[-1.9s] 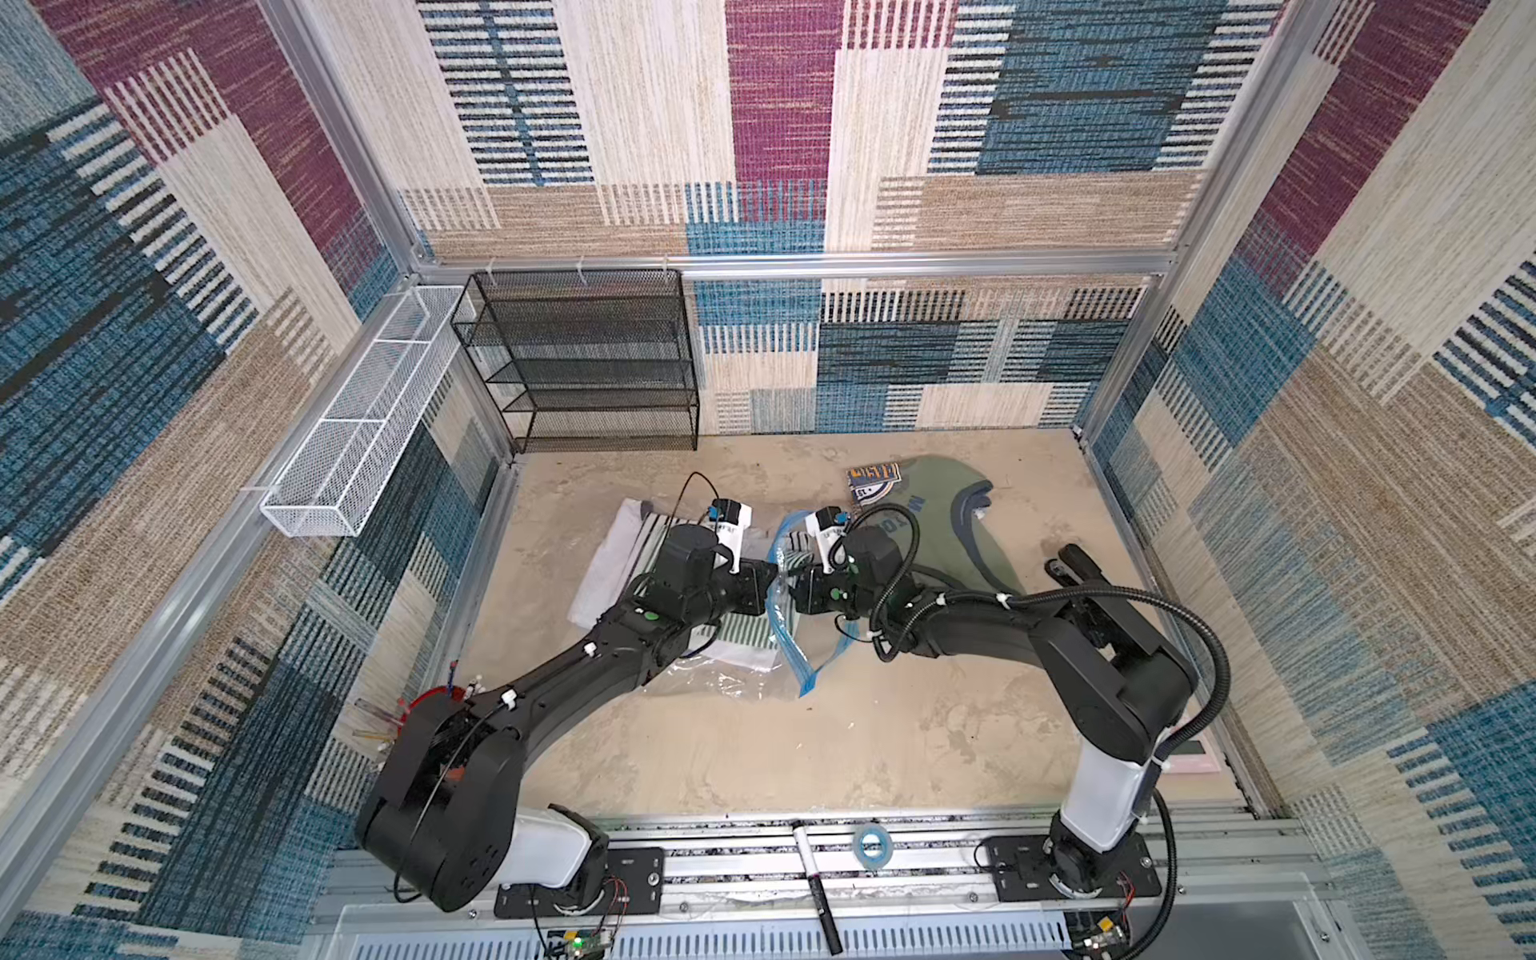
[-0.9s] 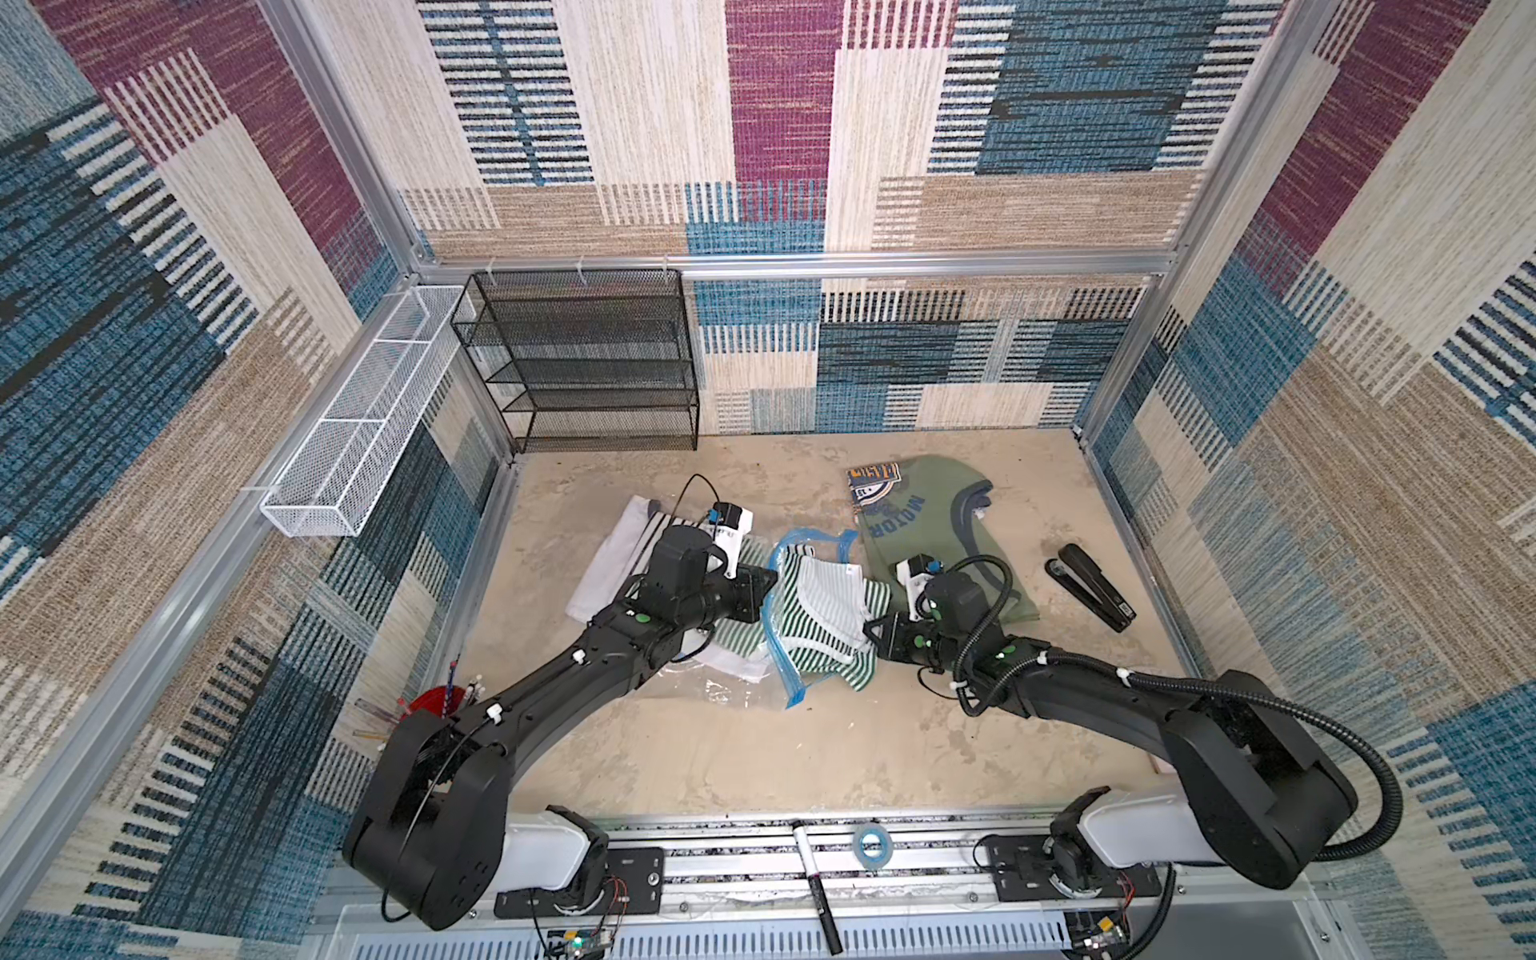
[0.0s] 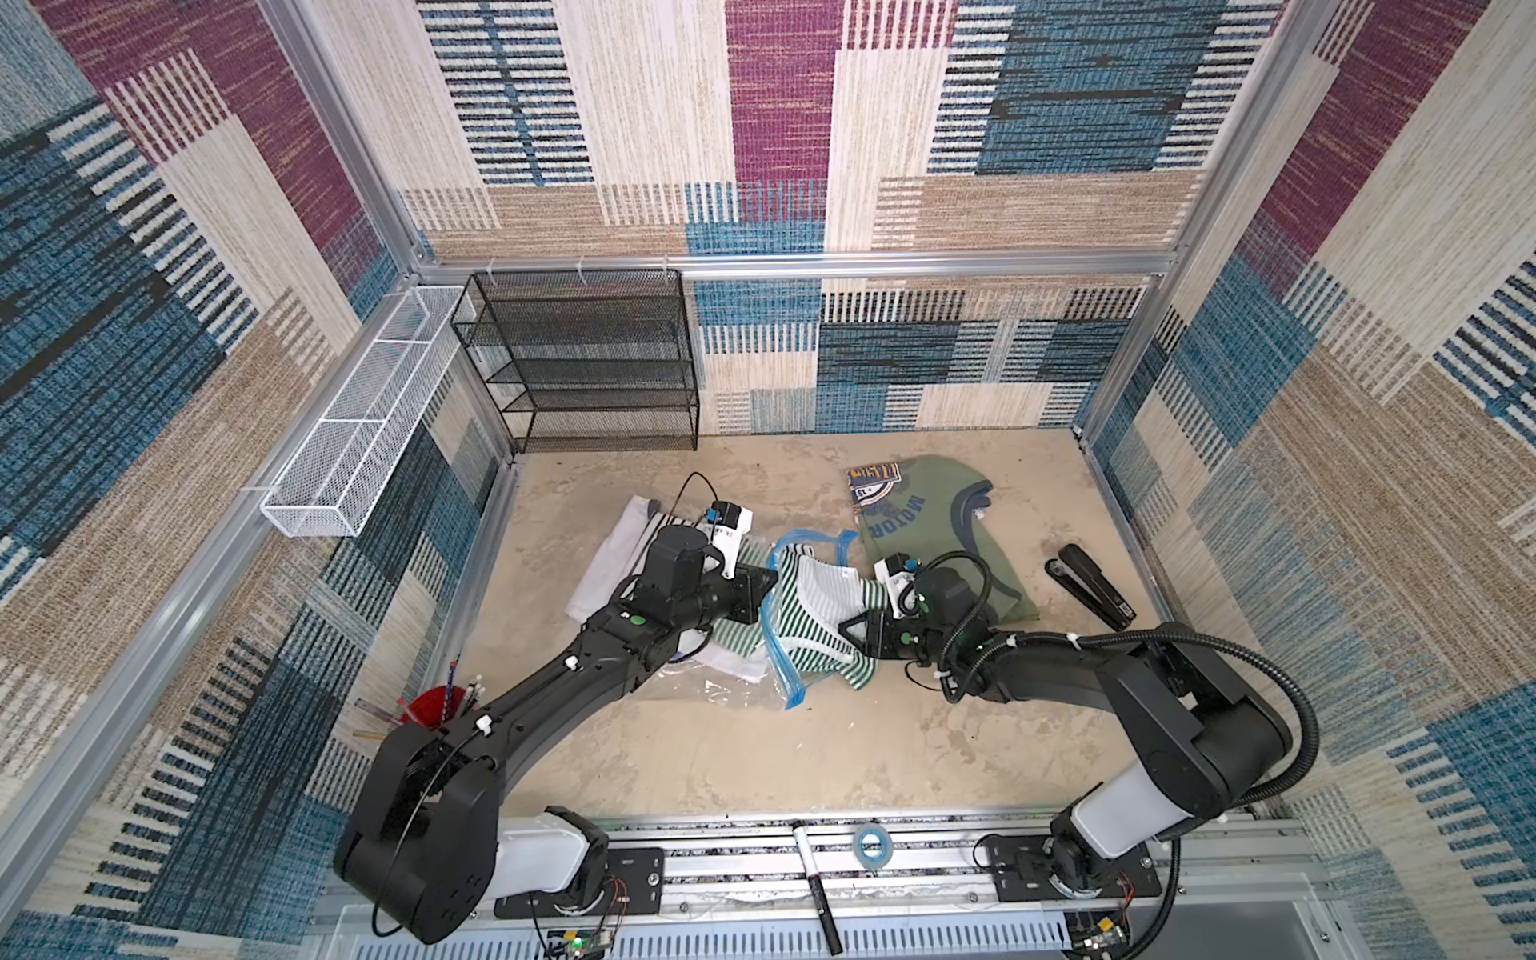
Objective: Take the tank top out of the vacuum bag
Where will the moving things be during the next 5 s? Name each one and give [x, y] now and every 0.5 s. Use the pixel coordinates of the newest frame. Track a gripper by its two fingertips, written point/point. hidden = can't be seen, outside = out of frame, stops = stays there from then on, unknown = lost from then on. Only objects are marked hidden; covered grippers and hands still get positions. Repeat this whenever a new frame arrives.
green and white striped tank top: [804, 612] [832, 597] [861, 581] [895, 542] [931, 497] [914, 473] [905, 469] [895, 466] [914, 485] [922, 506] [924, 528]
robot's right gripper: [840, 628]/[854, 629] [853, 613]/[855, 613] [861, 550]/[862, 551] [935, 465]/[936, 467] [956, 439]/[957, 441] [951, 417]/[952, 419] [952, 394]/[952, 396] [934, 410]/[934, 413] [933, 464]/[933, 466] [938, 507]/[938, 509] [946, 545]/[947, 548]

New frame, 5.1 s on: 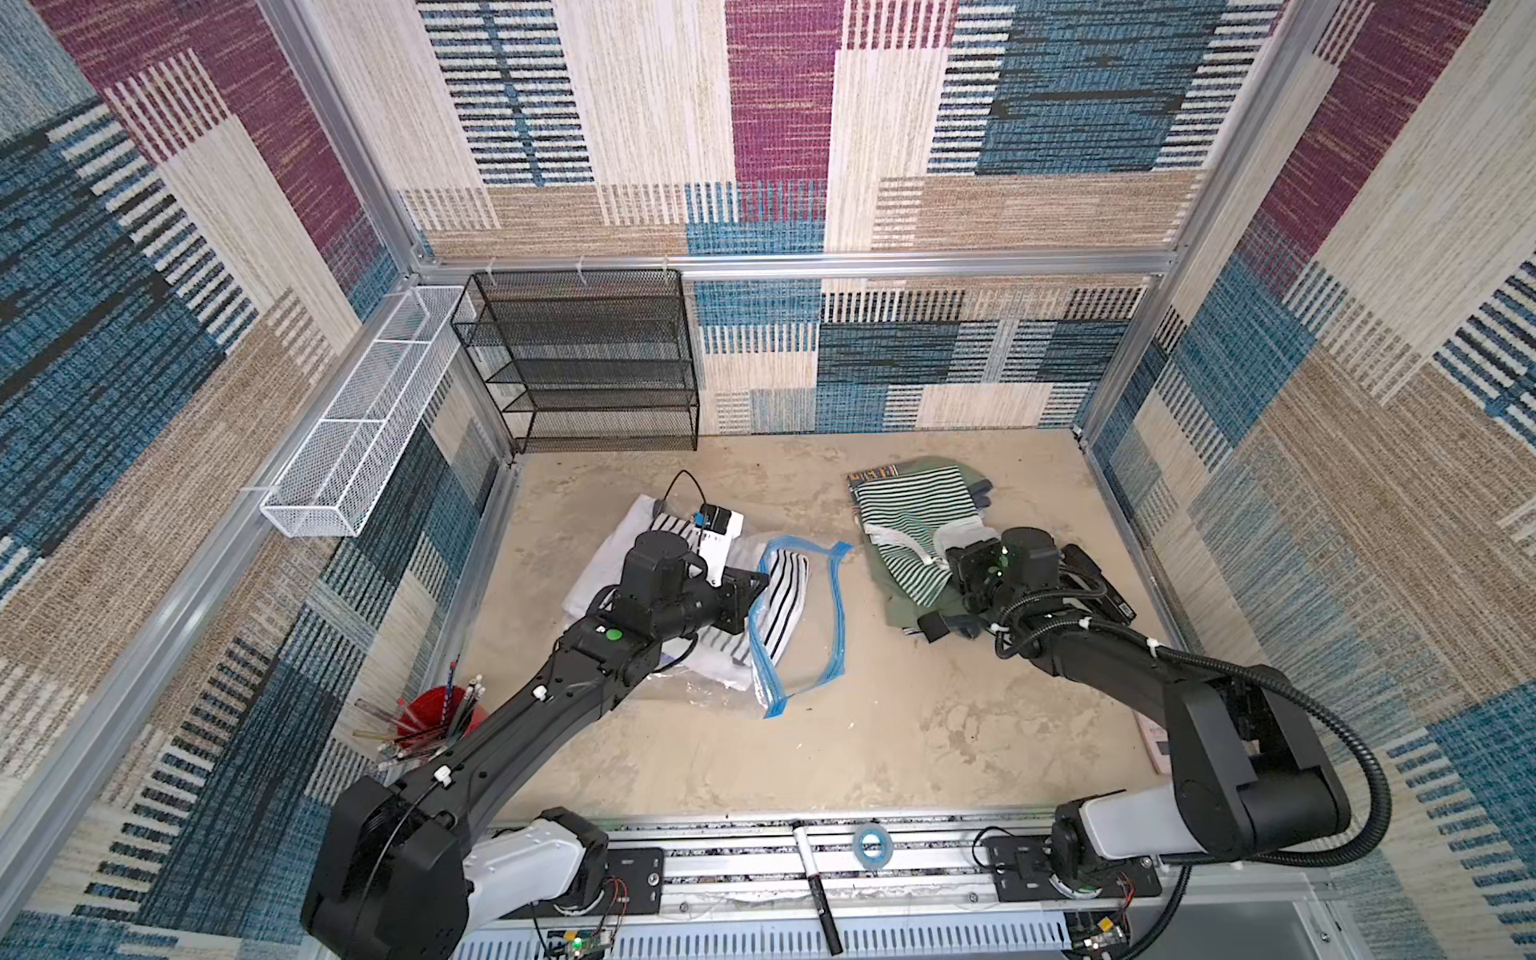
robot's right gripper: [949, 550]/[950, 553] [959, 561]/[960, 563] [964, 583]/[965, 585] [970, 583]/[975, 596] [999, 574]/[1023, 612] [914, 555]/[952, 564] [901, 605]/[937, 601] [909, 586]/[945, 581] [927, 588]/[960, 583] [918, 597]/[937, 593] [929, 562]/[931, 562]

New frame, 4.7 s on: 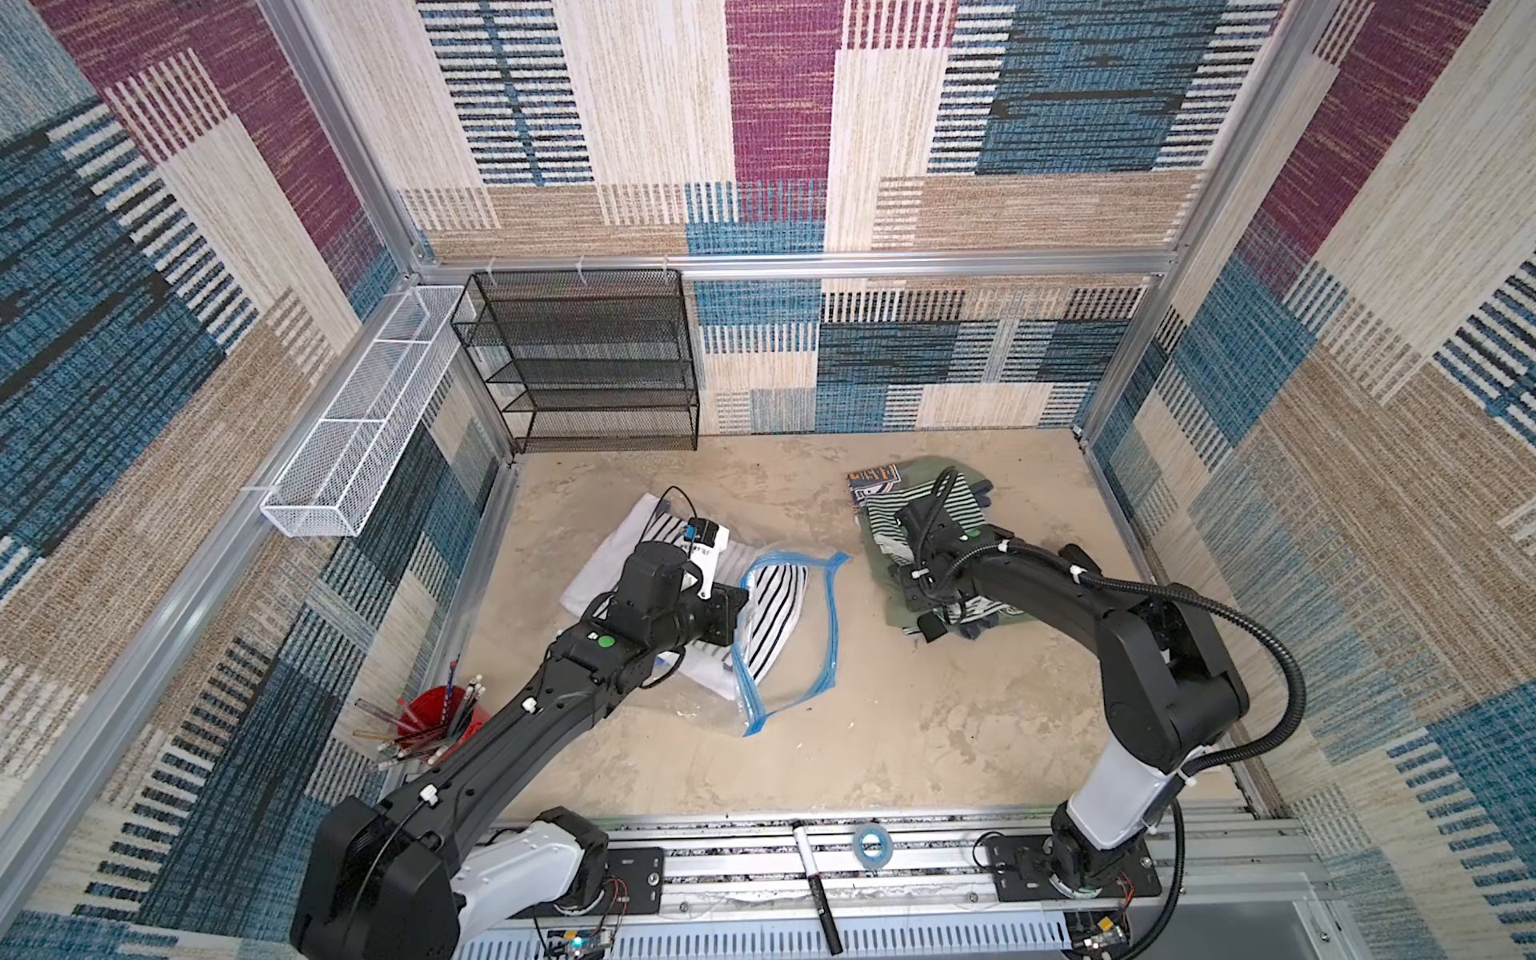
robot's right gripper: [927, 590]/[929, 590] [929, 561]/[931, 561] [916, 557]/[944, 555] [913, 613]/[936, 615] [929, 560]/[959, 564] [980, 599]/[1004, 609] [998, 543]/[1026, 554] [938, 474]/[958, 482] [934, 479]/[954, 486] [854, 511]/[870, 516] [852, 497]/[867, 501]

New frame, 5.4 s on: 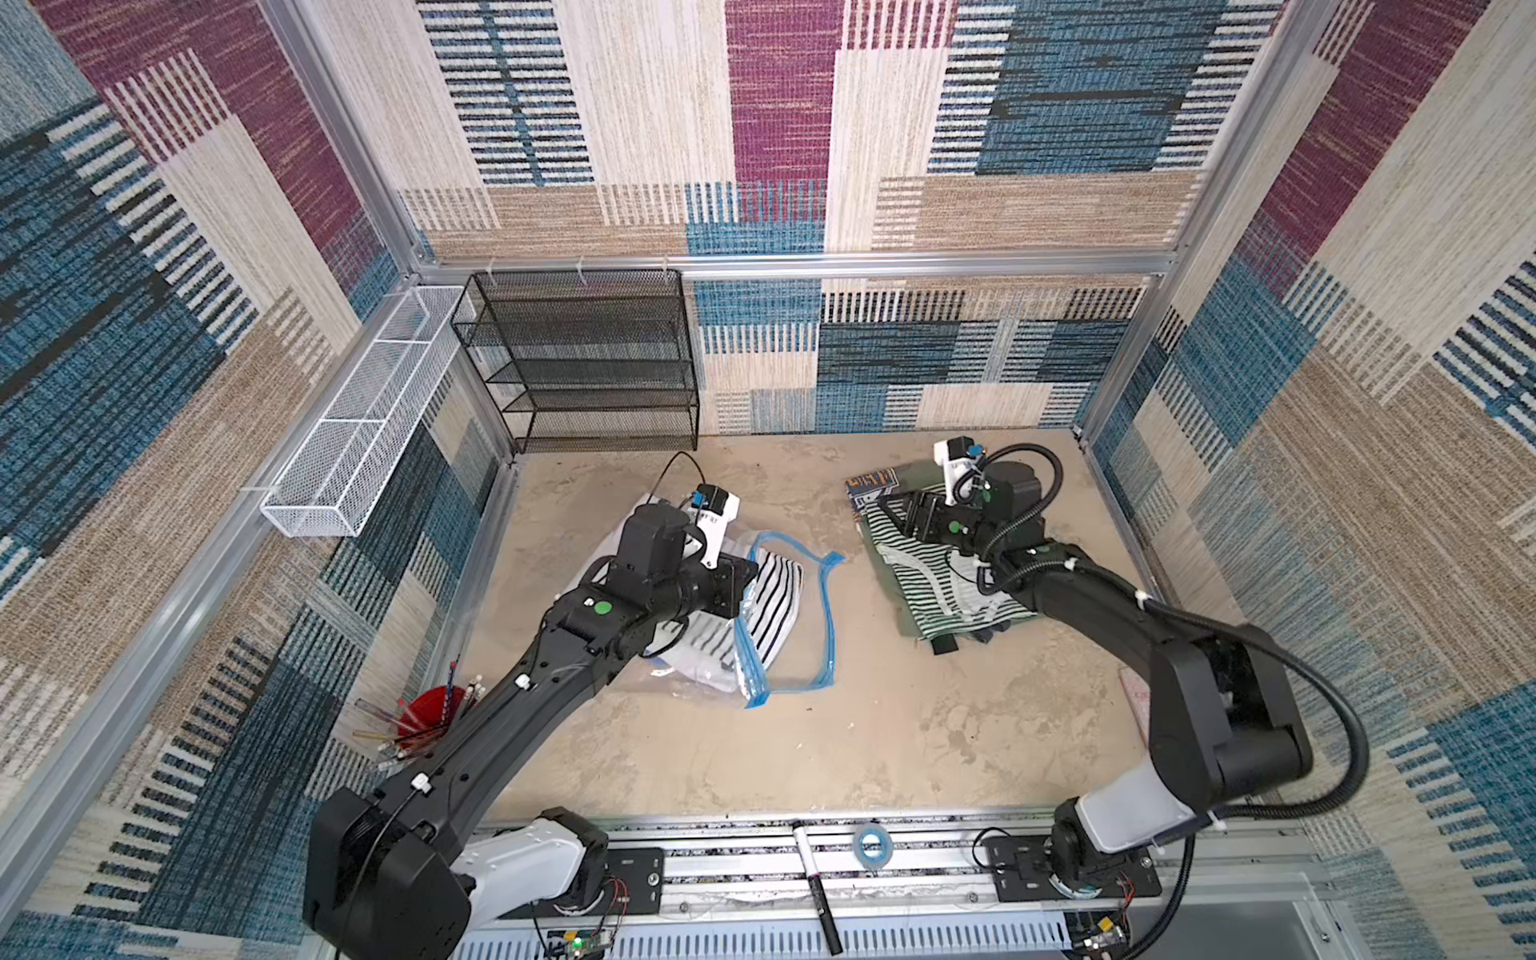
robot's left gripper: [756, 568]/[757, 568] [754, 487]/[754, 487] [764, 585]/[765, 585] [780, 575]/[781, 575] [803, 566]/[804, 567] [788, 571]/[788, 572] [792, 581]/[793, 582] [791, 584]/[791, 584] [790, 586]/[791, 586] stops
robot's right gripper: [881, 500]/[905, 503] [912, 544]/[952, 550] [886, 593]/[921, 599] [838, 626]/[858, 630] [816, 603]/[835, 611] [798, 648]/[817, 650] [767, 646]/[787, 651] [764, 637]/[789, 645] [765, 612]/[767, 613] [761, 609]/[763, 609] [763, 619]/[777, 620]

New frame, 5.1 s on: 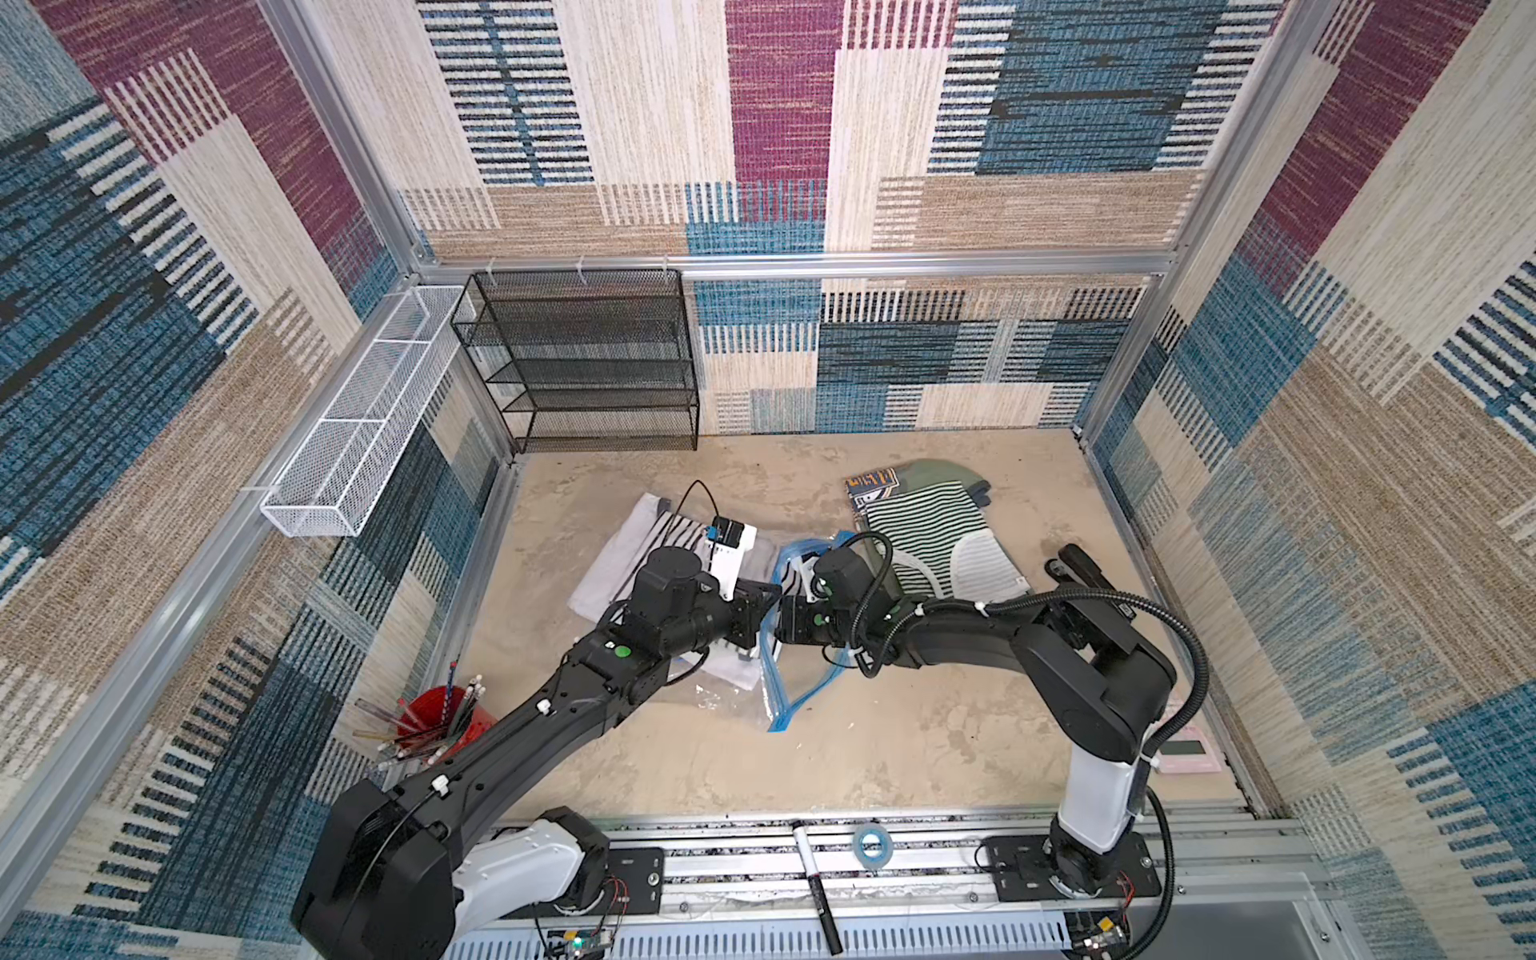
black and white striped top: [718, 588] [715, 586] [715, 586] [715, 586] [723, 588] [732, 590] [734, 594] [732, 600] [739, 600] [752, 601] [794, 623]
robot's left gripper: [780, 591]/[781, 592] [780, 593]/[781, 594] [772, 593]/[773, 594] [772, 590]/[773, 590] [772, 585]/[773, 586] [754, 571]/[755, 571] [762, 579]/[763, 579] [769, 586]/[770, 587] [766, 581]/[767, 581] [754, 564]/[754, 564] [751, 583]/[752, 583]
robot's right gripper: [761, 620]/[779, 621] [759, 619]/[772, 620] [750, 604]/[753, 604] [745, 595]/[747, 595] [750, 599]/[752, 599] [760, 597]/[762, 597] [751, 590]/[754, 590] [753, 598]/[755, 597] [767, 601]/[768, 601] [776, 583]/[777, 583] [877, 641]/[879, 641]

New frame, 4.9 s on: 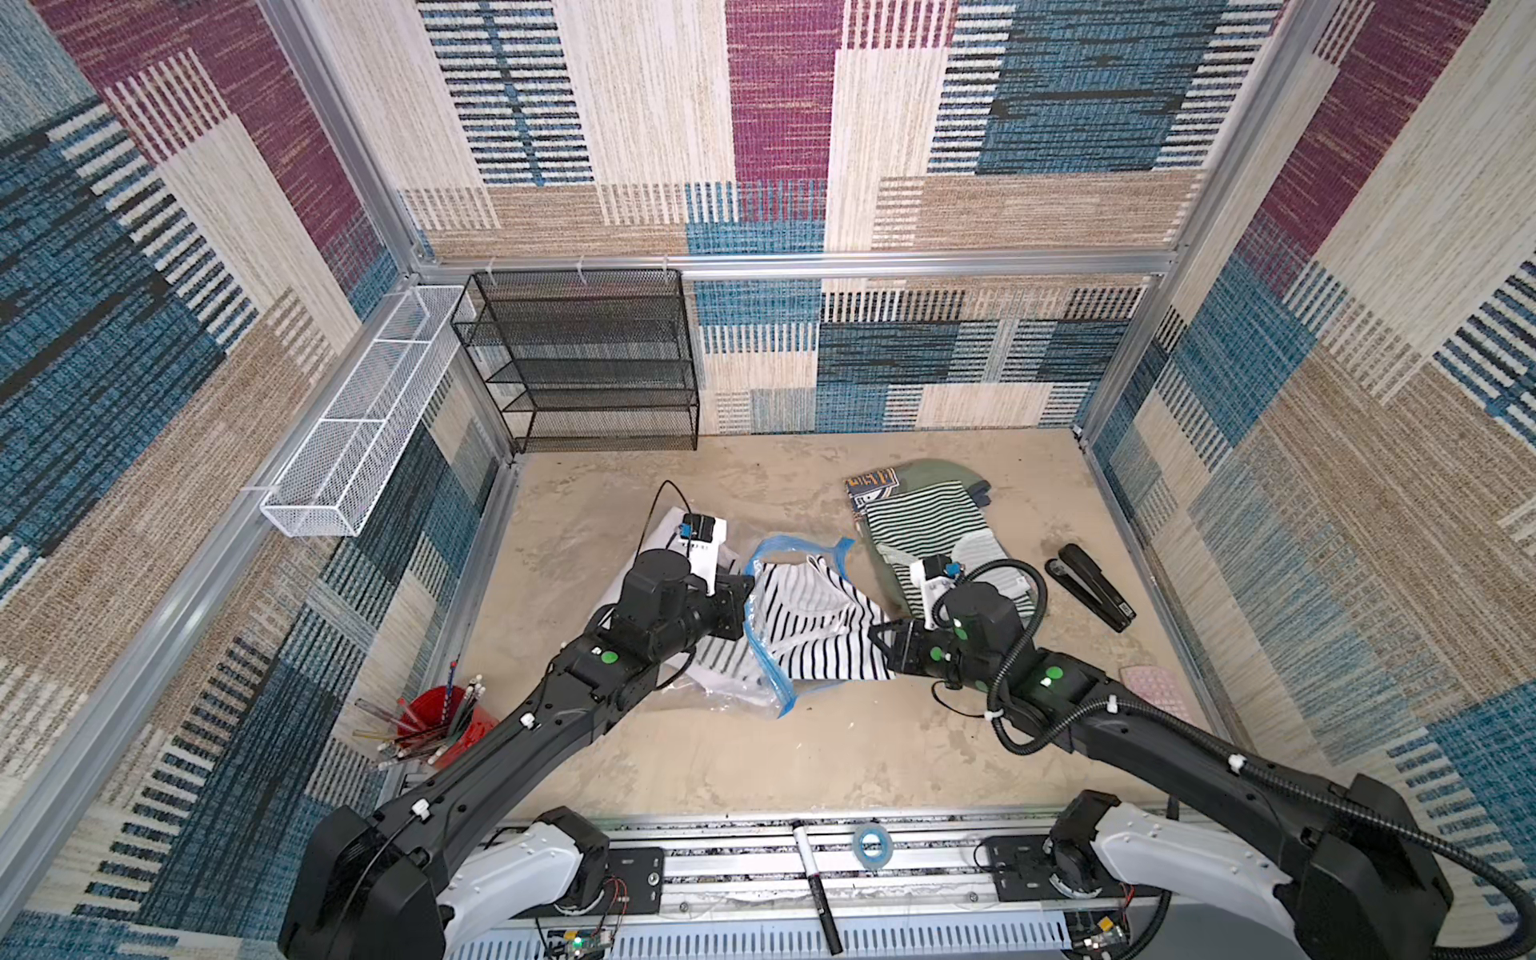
robot's left gripper: [752, 581]/[753, 581] [745, 586]/[746, 586] [750, 584]/[751, 584] [751, 585]/[752, 585] [739, 572]/[740, 572] [738, 559]/[739, 559] [758, 560]/[759, 560] [786, 555]/[787, 555] [787, 543]/[787, 544] stops
robot's right gripper: [870, 633]/[872, 633] [889, 659]/[890, 659] [870, 684]/[898, 692] [846, 670]/[867, 674] [840, 636]/[842, 636] [833, 629]/[835, 629] [850, 634]/[855, 635] [839, 658]/[853, 661] [847, 665]/[865, 669] [847, 675]/[867, 680] [851, 653]/[853, 654]

